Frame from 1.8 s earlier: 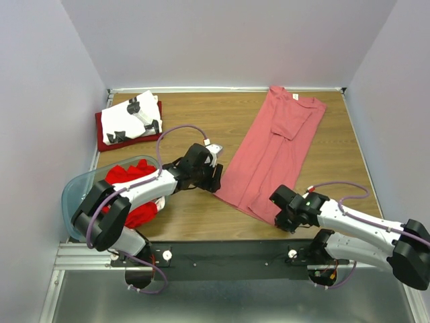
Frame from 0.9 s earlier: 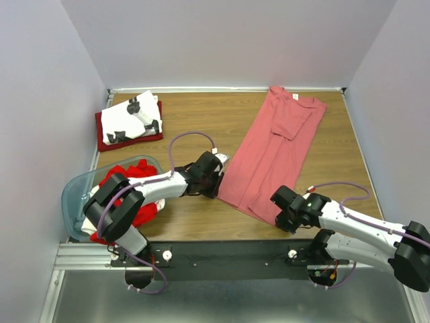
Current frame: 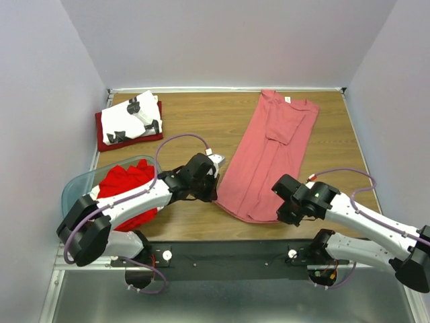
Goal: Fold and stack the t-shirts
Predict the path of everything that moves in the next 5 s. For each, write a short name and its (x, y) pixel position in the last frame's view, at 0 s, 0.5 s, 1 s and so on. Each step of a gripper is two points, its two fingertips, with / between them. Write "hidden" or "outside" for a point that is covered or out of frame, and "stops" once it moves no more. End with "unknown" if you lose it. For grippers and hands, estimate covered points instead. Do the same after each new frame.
pink t-shirt: (271, 158) (273, 153) (275, 148) (276, 144) (276, 141) stops
robot's left gripper: (217, 198)/(217, 198) (231, 182)/(231, 182) (236, 171)/(236, 171) (245, 144)/(245, 144) (245, 135)/(245, 135) (248, 133)/(248, 133) (245, 134)/(245, 134) (246, 132)/(246, 132) (231, 131)/(246, 133) (222, 152)/(237, 155) (221, 153)/(235, 157)
robot's right gripper: (280, 218)/(280, 218) (281, 206)/(281, 206) (288, 187)/(288, 187) (300, 173)/(300, 173) (303, 163)/(303, 163) (303, 157)/(303, 157) (304, 155)/(304, 155) (305, 156)/(305, 156) (297, 138)/(310, 146) (288, 163)/(300, 171) (291, 182)/(301, 190)

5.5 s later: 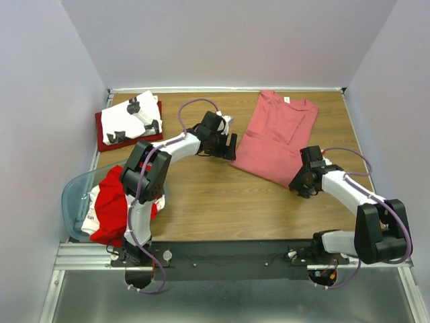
pink t-shirt: (276, 141) (276, 140) (277, 139) (277, 139) (277, 139) (276, 142) (270, 153) (263, 166) stops
robot's left gripper: (221, 154)/(235, 158) (222, 155)/(236, 159) (222, 155)/(235, 159) (228, 158)/(238, 162) (234, 164)/(234, 164) (235, 161)/(235, 161) (227, 166)/(227, 166) (221, 182)/(221, 182) (225, 181)/(225, 181) (232, 156)/(232, 156) (237, 142)/(237, 142)
robot's right gripper: (292, 188)/(299, 193) (292, 186)/(298, 190) (294, 183)/(294, 183) (294, 183)/(294, 183) (294, 183)/(294, 183) (292, 184)/(292, 184) (293, 194)/(293, 194) (291, 204)/(291, 204) (294, 205)/(294, 205) (297, 179)/(297, 179) (301, 166)/(301, 166)

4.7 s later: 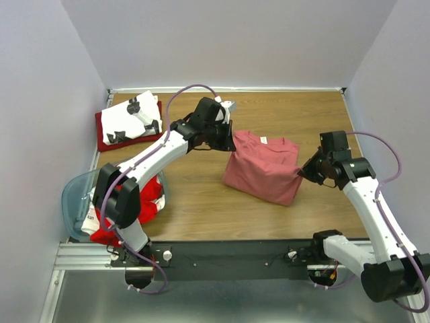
pink t-shirt: (263, 167) (263, 164) (264, 155) (264, 155) (264, 155) (264, 155) (264, 155) (264, 155) (265, 155) (247, 146) (216, 136)
robot's left gripper: (235, 149)/(235, 149) (238, 138)/(238, 138) (235, 120)/(247, 121) (223, 127)/(238, 129) (221, 140)/(235, 143) (225, 140)/(238, 144) (229, 143)/(243, 145) (238, 145)/(251, 147) (245, 146)/(245, 146) (227, 134)/(227, 134) (196, 123)/(196, 123)
robot's right gripper: (301, 173)/(301, 173) (301, 165)/(301, 165) (296, 150)/(305, 156) (285, 140)/(297, 148) (280, 160)/(292, 168) (279, 165)/(290, 173) (278, 166)/(289, 174) (278, 166)/(289, 174) (278, 165)/(289, 173) (277, 160)/(288, 168) (274, 159)/(286, 168)

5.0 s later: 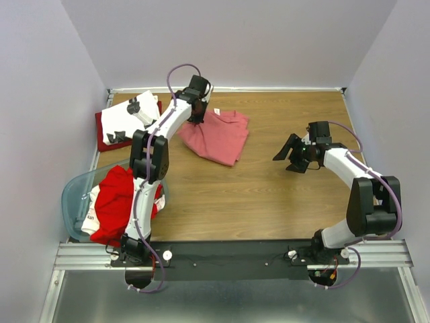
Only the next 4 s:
pink t-shirt: (216, 136) (189, 126) (163, 116) (139, 110) (135, 114) (138, 117) stops
robot's left gripper: (196, 123)/(196, 123) (173, 113)/(173, 113) (148, 97)/(148, 97) (114, 96)/(114, 96) (105, 96)/(105, 96) (78, 101)/(99, 96) (104, 106)/(127, 101) (149, 132)/(171, 129) (143, 130)/(165, 126)
robot's right gripper: (274, 159)/(286, 168) (272, 156)/(283, 165) (271, 155)/(282, 163) (271, 158)/(282, 167) (271, 158)/(282, 167) (272, 154)/(284, 162) (275, 152)/(287, 159) (276, 151)/(289, 158) (276, 150)/(289, 156)

